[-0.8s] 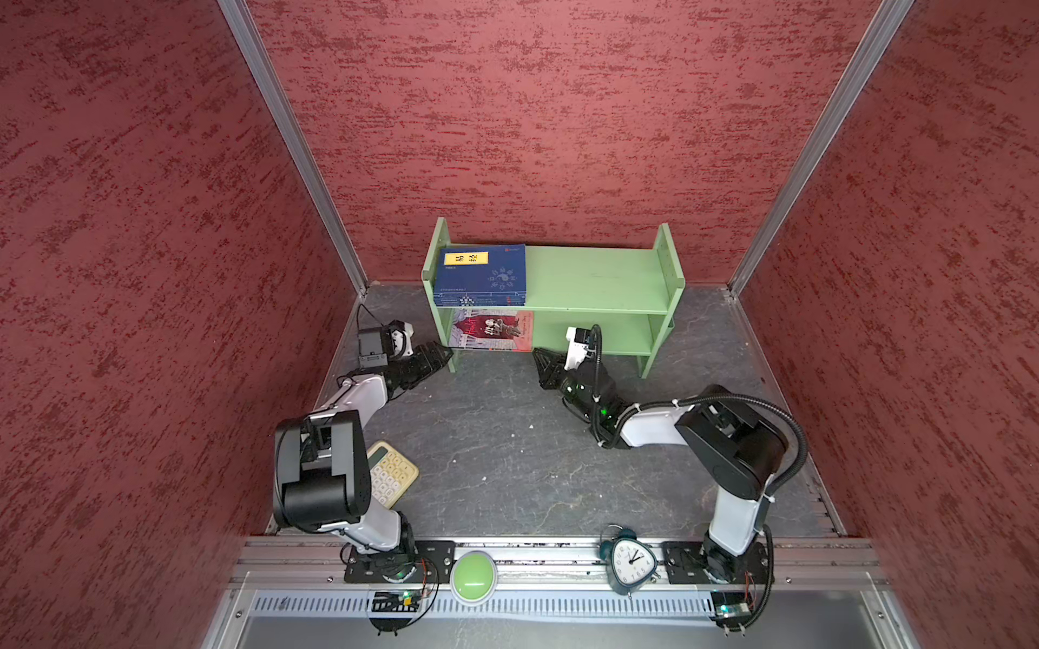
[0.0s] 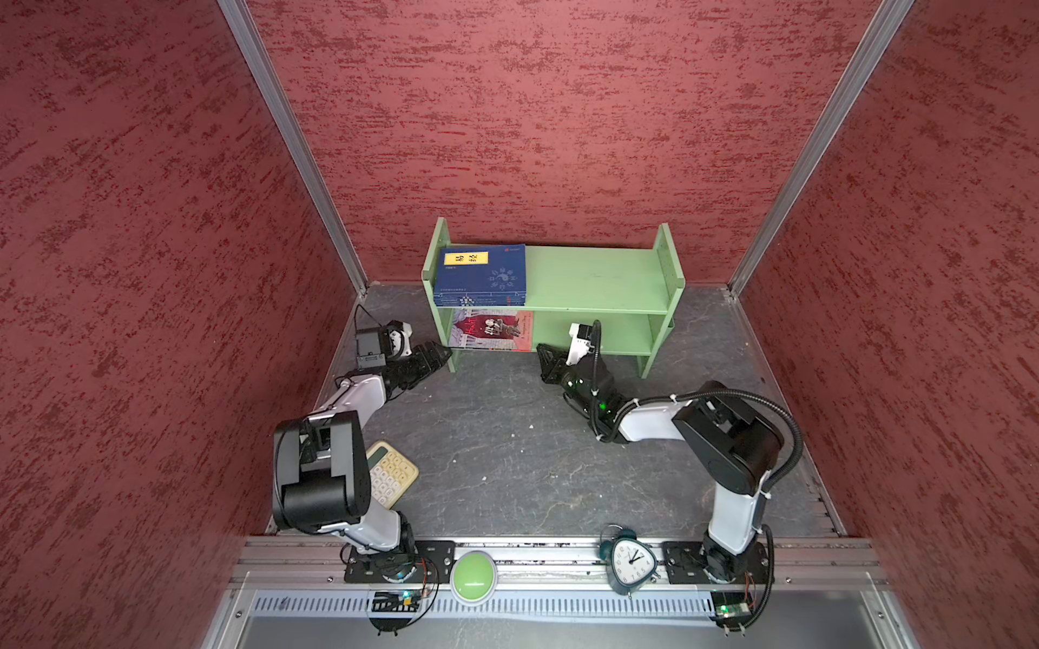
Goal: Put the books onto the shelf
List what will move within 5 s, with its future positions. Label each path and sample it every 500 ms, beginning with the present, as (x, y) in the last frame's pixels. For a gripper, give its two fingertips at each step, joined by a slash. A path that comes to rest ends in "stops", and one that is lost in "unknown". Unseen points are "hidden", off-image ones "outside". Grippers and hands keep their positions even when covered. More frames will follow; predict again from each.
robot's left gripper: (430, 366)/(451, 351) (431, 366)/(451, 351) (431, 367)/(451, 352) (431, 366)/(451, 351) (431, 367)/(451, 351) (422, 372)/(444, 354) (392, 386)/(417, 369) (387, 384)/(416, 375) (407, 365)/(439, 365) (411, 367)/(445, 368) (412, 359)/(447, 360)
robot's right gripper: (541, 346)/(544, 346) (532, 353)/(535, 354) (525, 350)/(528, 350) (525, 350)/(527, 351) (524, 349)/(527, 349) (523, 362)/(547, 364) (577, 363)/(613, 357) (668, 348)/(708, 355) (689, 358)/(729, 367) (679, 372)/(717, 379) (681, 358)/(719, 365)

